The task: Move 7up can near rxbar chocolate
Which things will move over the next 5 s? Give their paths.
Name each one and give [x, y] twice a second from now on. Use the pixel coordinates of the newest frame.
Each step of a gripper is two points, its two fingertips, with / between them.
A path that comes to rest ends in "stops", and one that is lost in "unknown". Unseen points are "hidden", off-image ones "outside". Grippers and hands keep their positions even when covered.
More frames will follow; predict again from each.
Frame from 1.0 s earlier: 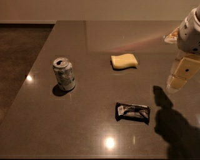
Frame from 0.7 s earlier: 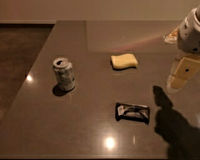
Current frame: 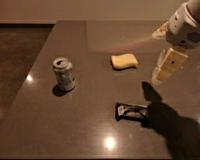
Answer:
silver and green 7up can: [64, 74] [64, 74] [64, 74] [64, 74] [64, 74] [64, 74] [64, 74] [64, 75] [69, 73] [83, 73] [97, 75]
robot gripper: [155, 83]/[153, 36] [129, 76]/[132, 33] [106, 71]/[110, 30] [85, 77]/[89, 36] [69, 82]/[73, 42] [62, 85]/[65, 47] [58, 88]/[62, 50] [58, 82]/[61, 59] [63, 78]/[65, 59] [78, 76]/[80, 58] [92, 78]/[94, 60]

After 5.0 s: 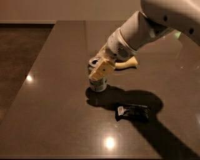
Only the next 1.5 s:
silver and green 7up can: [97, 75] [107, 77] [115, 78] [120, 80]
robot gripper: [92, 78]/[94, 60] [102, 80]/[105, 62] [110, 81]/[113, 63] [116, 84]/[119, 66]

